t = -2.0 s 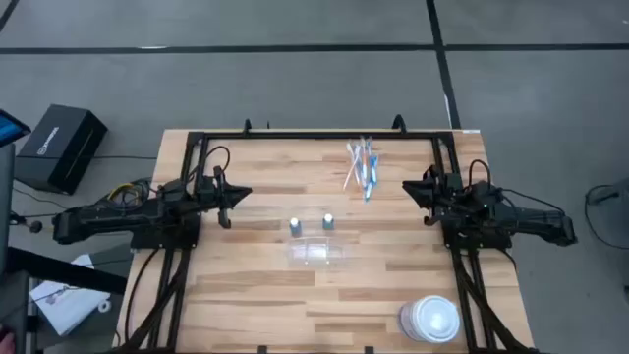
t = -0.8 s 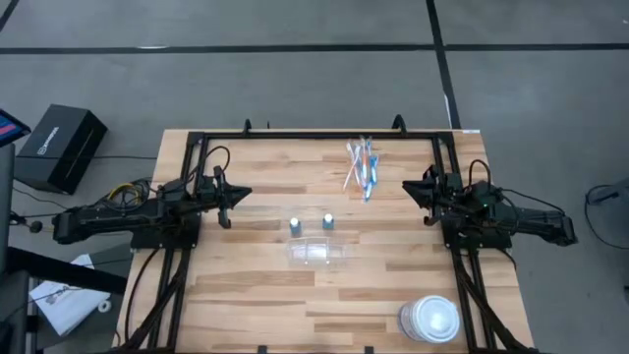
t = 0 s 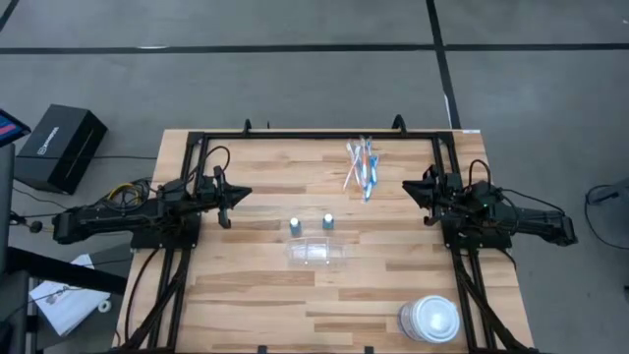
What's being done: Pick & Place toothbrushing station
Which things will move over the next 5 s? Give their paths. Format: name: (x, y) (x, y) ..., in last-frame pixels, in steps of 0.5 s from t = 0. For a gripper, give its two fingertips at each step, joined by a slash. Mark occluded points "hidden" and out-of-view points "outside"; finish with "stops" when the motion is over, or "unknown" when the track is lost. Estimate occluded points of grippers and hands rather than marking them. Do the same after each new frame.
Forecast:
robot's left gripper: (253, 190)/(253, 190) (252, 185)/(252, 185) (253, 183)/(253, 183) (251, 177)/(251, 177) (249, 174)/(249, 174) (248, 171)/(248, 171) (276, 180)/(276, 180) (293, 199)/(293, 199) (290, 217)/(291, 219) (288, 212)/(291, 219) (294, 211)/(298, 219)
robot's right gripper: (403, 184)/(403, 182) (403, 184)/(403, 182) (403, 184)/(403, 182) (410, 177)/(410, 175) (416, 168)/(416, 165) (419, 165)/(419, 163) (417, 137)/(418, 135) (444, 116)/(446, 114) (444, 119)/(446, 118) stops

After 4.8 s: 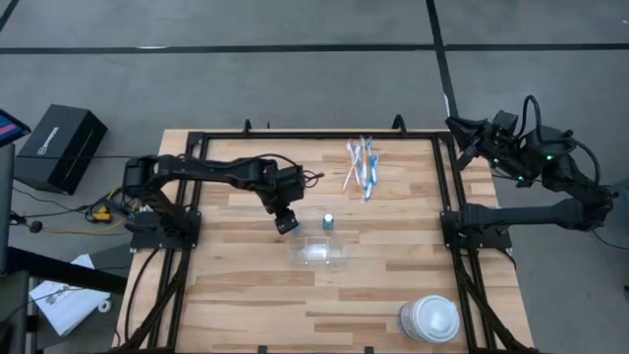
robot's left gripper: (287, 216)/(291, 223) (294, 210)/(299, 218) (289, 213)/(293, 220) (289, 216)/(292, 223) (290, 220)/(293, 227) (297, 217)/(300, 224) (293, 217)/(297, 224) (292, 221)/(295, 228) (293, 222)/(295, 227) (294, 222)/(295, 226) (300, 203)/(302, 207)
robot's right gripper: (445, 119)/(448, 117) (457, 116)/(459, 114) (473, 108)/(474, 106) stops

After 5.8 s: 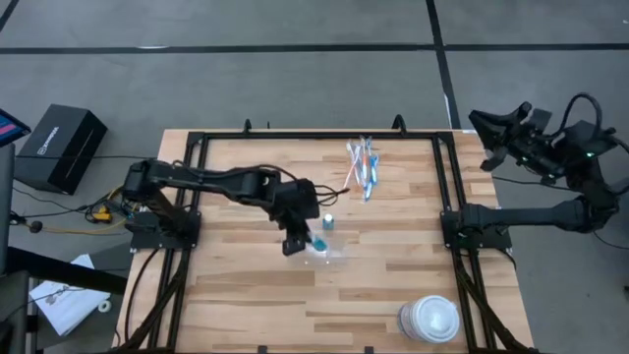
small blue bottle with white cap: (317, 242) (315, 239) (309, 242) (312, 238) (313, 239) (313, 240) (313, 241) (305, 240) (303, 237) (306, 236) hidden
clear plastic toothbrush holder: (316, 251) (316, 251) (316, 251) (314, 250) (314, 249) (314, 249) (314, 249) (309, 246) (305, 243) (306, 242) (306, 235)
robot's right gripper: (469, 115)/(470, 113) (502, 120)/(503, 118) (503, 120)/(504, 118) (502, 121)/(503, 119) (501, 123)/(502, 120) (501, 124)/(502, 122) (500, 126)/(501, 123) (500, 126)/(501, 123) (498, 127)/(499, 125) (487, 129)/(488, 126) (487, 129)/(488, 126)

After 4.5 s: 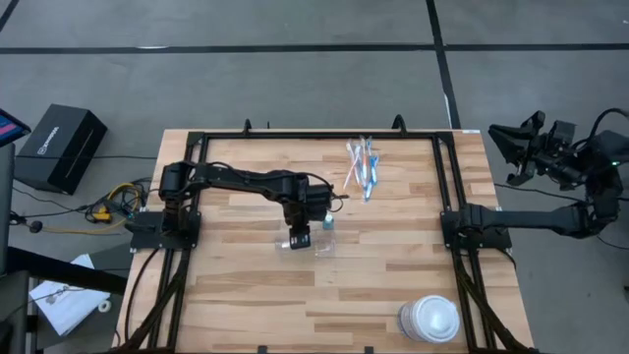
small blue bottle with white cap: (328, 222) (329, 212) (329, 208) stops
robot's left gripper: (302, 229)/(302, 234) (303, 225)/(305, 232) (305, 224)/(306, 232) (302, 214)/(304, 223) (307, 160)/(312, 167) (292, 131)/(297, 137) (301, 182)/(306, 183) (316, 196)/(322, 195) (317, 206)/(323, 205) (319, 205)/(326, 204) (331, 211)/(338, 209)
robot's right gripper: (487, 129)/(488, 126) (487, 129)/(488, 126) (487, 129)/(488, 126) (490, 127)/(491, 124) (432, 129)/(433, 127) (374, 136)/(377, 135) (360, 96)/(366, 93) (394, 76)/(404, 71) stops

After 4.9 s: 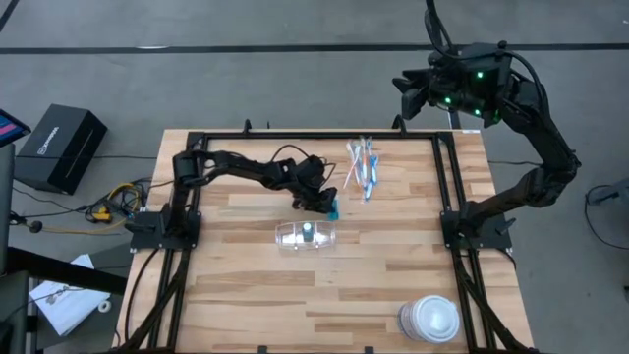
small blue bottle with white cap: (332, 207) (335, 206) (336, 205) (339, 201) (345, 199) (358, 183) (333, 169) (309, 176) (307, 181) (306, 187) (306, 187)
robot's left gripper: (328, 212)/(335, 211) (332, 214)/(339, 213) (332, 207)/(339, 205) (336, 202)/(337, 202) (344, 199)/(344, 199) (354, 182)/(354, 182) (326, 171)/(326, 171) (303, 178)/(303, 178) (301, 182)/(301, 182) stops
robot's right gripper: (393, 79)/(402, 73) (392, 81)/(400, 75) (389, 79)/(397, 72) (386, 74)/(393, 68) (386, 73)/(393, 67) (386, 73)/(393, 67) (375, 105)/(379, 97) (351, 136)/(352, 128) (329, 161)/(329, 152) (320, 177)/(319, 169) (317, 177)/(317, 169)

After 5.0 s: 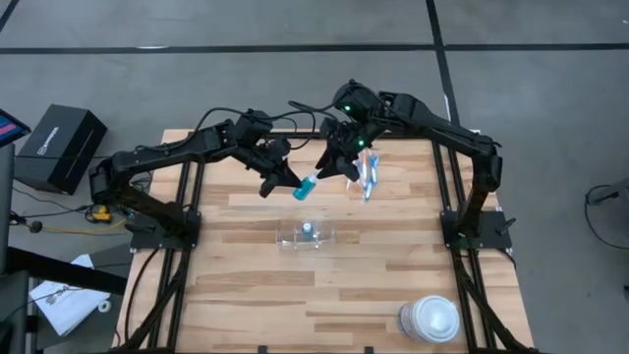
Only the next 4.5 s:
small blue bottle with white cap: (306, 187) (302, 183) (302, 181) (303, 178) (304, 176) stops
robot's left gripper: (301, 185)/(301, 185) (297, 181)/(297, 181) (297, 180)/(297, 180) (298, 175)/(298, 175) (298, 175)/(298, 175) (301, 176)/(301, 176) (302, 176)/(302, 176) (301, 173)/(301, 173) (302, 172)/(302, 173) (301, 167)/(301, 168)

